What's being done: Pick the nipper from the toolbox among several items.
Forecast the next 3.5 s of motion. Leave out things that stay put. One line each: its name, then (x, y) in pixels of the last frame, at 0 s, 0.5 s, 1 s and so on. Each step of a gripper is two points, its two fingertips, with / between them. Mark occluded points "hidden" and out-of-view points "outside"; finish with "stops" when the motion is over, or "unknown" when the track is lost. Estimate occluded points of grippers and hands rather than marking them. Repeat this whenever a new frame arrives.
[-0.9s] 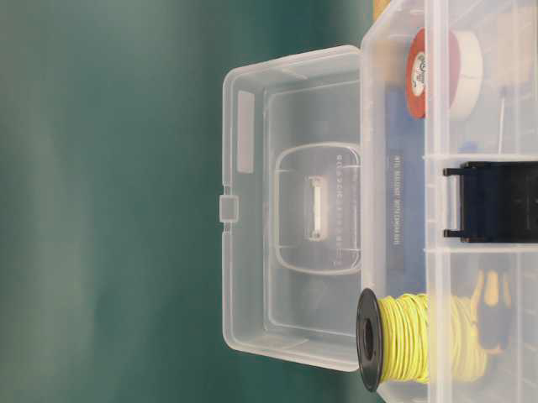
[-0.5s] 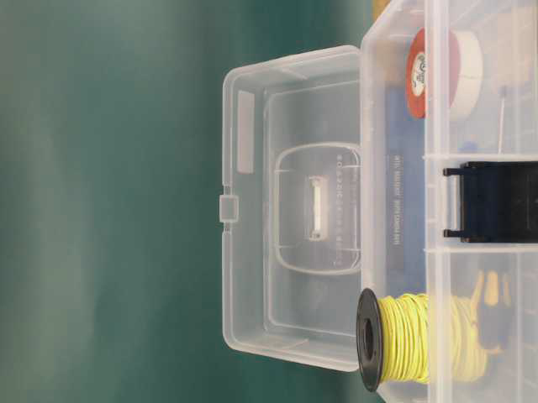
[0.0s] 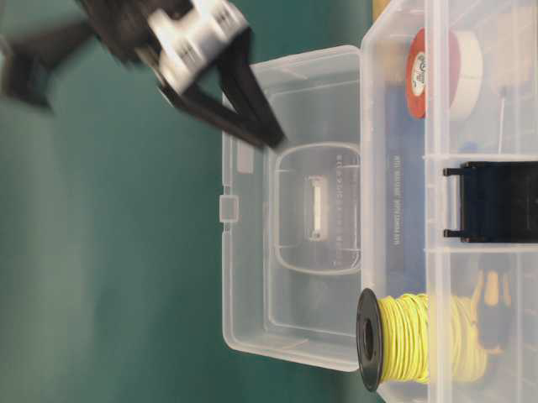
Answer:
blue-handled nipper: (477, 204) (477, 204) (444, 205) (396, 202) (398, 184) (398, 172) hidden hidden
black robot gripper: (272, 148)/(282, 141) (414, 189)/(423, 179) (436, 205)/(443, 195) (383, 198)/(388, 192) (374, 176)/(383, 167) (368, 163)/(380, 151) outside outside

